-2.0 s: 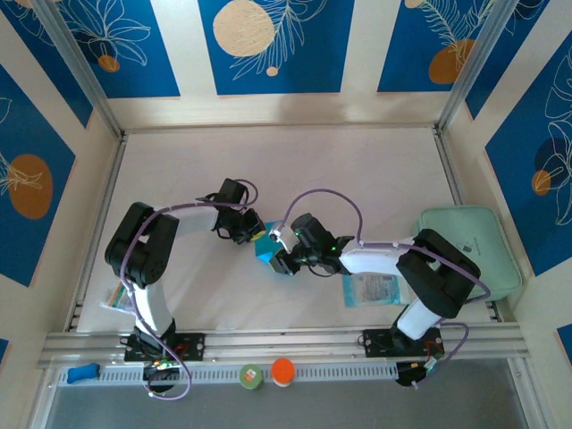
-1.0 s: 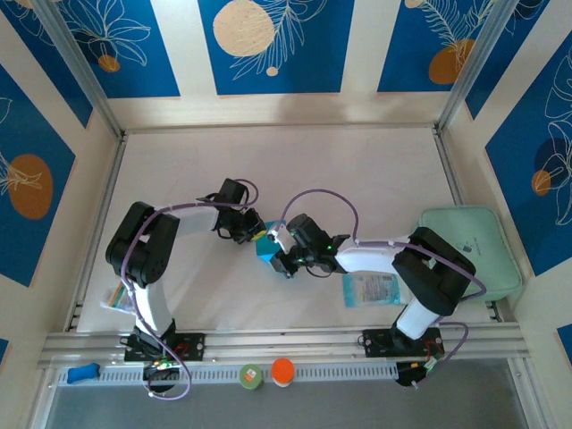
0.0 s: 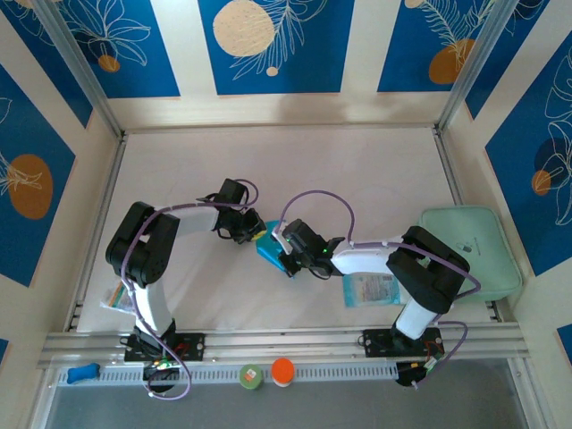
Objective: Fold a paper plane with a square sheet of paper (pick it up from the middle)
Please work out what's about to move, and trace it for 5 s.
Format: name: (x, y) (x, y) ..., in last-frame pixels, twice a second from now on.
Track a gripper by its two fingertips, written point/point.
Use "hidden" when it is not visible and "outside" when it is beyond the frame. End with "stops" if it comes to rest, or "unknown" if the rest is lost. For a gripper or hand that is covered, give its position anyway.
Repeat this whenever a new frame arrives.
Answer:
robot's left gripper: (262, 235)/(265, 233) (263, 235)/(265, 233) (263, 235)/(265, 233) (263, 234)/(266, 232) (256, 234)/(260, 229) (268, 250)/(271, 247) (269, 254)/(272, 251) (270, 254)/(272, 252) (265, 246)/(269, 242) (265, 241)/(270, 238) (264, 235)/(268, 232)

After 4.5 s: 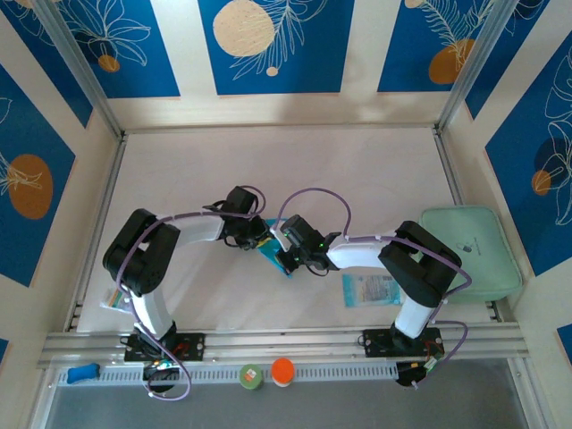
robot's left gripper: (265, 241)/(270, 238) (264, 235)/(268, 232) (266, 251)/(269, 249) stops
robot's right gripper: (282, 255)/(282, 255) (281, 254)/(281, 254) (280, 254)/(280, 254) (280, 253)/(280, 253) (282, 248)/(292, 242) (283, 257)/(286, 256) (276, 263)/(277, 263) (278, 265)/(279, 265) (280, 267)/(280, 267) (279, 270)/(279, 270) (278, 259)/(279, 259)

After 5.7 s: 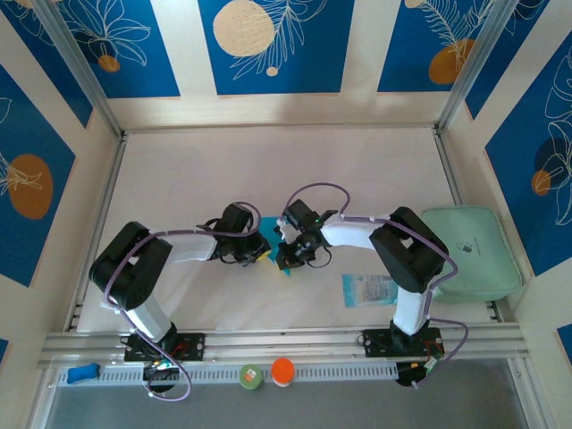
blue paper sheet: (273, 242) (272, 243) (271, 243) (270, 243) (270, 242) (271, 240) (270, 239) (268, 238) (265, 236) stops
robot's left gripper: (267, 254)/(269, 252) (270, 247)/(273, 244) (273, 257)/(274, 256) (270, 258)/(272, 257) (271, 257)/(273, 255) (273, 253)/(276, 251) (275, 254)/(278, 253) (267, 254)/(270, 252) (234, 238)/(238, 236) (238, 247)/(245, 241) (252, 251)/(258, 244)
robot's right gripper: (281, 267)/(281, 267) (282, 267)/(282, 267) (281, 268)/(281, 268) (287, 273)/(287, 273) (290, 264)/(290, 264) (287, 266)/(287, 266) (287, 265)/(287, 265) (288, 264)/(288, 264) (286, 261)/(286, 261) (278, 242)/(280, 242) (276, 243)/(279, 242)

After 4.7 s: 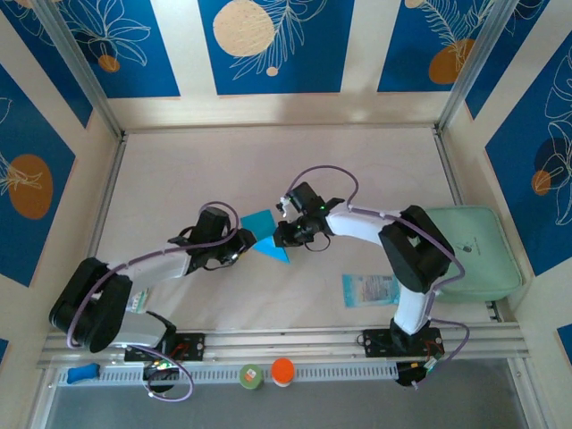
robot's left gripper: (247, 249)/(255, 242) (253, 251)/(258, 245) (252, 252)/(257, 247) (256, 245)/(260, 242) (255, 243)/(258, 239) (256, 238)/(256, 237) (254, 233)/(255, 233) (253, 235)/(254, 234) (246, 232)/(251, 225) (239, 241)/(243, 236) (247, 240)/(249, 236)
robot's right gripper: (277, 243)/(280, 243) (278, 244)/(280, 244) (278, 244)/(280, 244) (279, 245)/(280, 244) (278, 244)/(280, 244) (277, 240)/(282, 239) (274, 248)/(282, 242) (268, 251)/(275, 244) (271, 248)/(273, 245) (275, 245)/(275, 244) (275, 245)/(275, 245)

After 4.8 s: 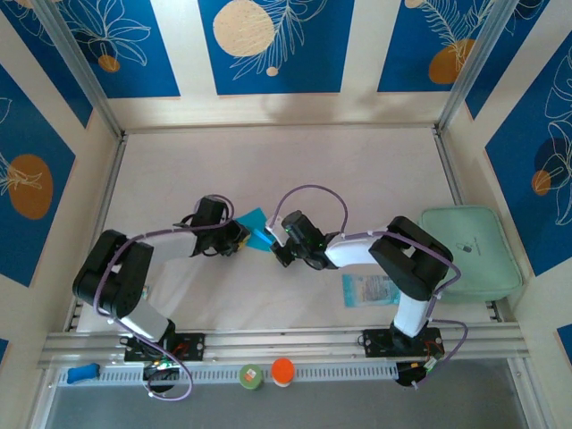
robot's right gripper: (275, 245)/(276, 244) (275, 245)/(275, 245) (273, 248)/(275, 245) (272, 250)/(276, 245) (274, 248)/(276, 245) (275, 246)/(275, 246) (272, 243)/(272, 243) (268, 249)/(268, 249) (268, 249)/(268, 249) (269, 250)/(271, 249) (266, 255)/(268, 253)

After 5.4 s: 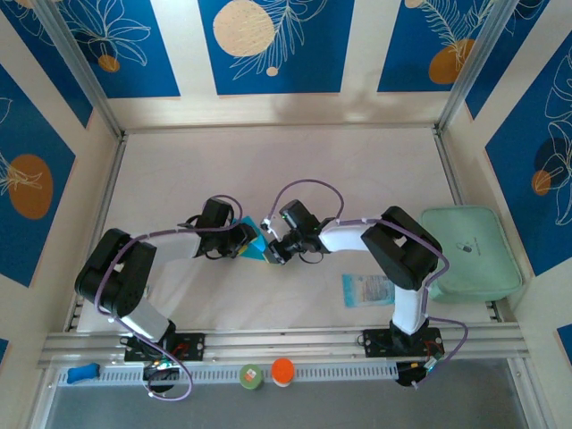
robot's left gripper: (246, 247)/(255, 239) (244, 248)/(253, 239) (244, 248)/(254, 239) (243, 249)/(254, 238) (239, 249)/(253, 235) (233, 248)/(245, 236) (242, 241)/(248, 236) (252, 242)/(256, 238) (258, 236)/(261, 232) (260, 236)/(264, 233) (253, 233)/(258, 228)

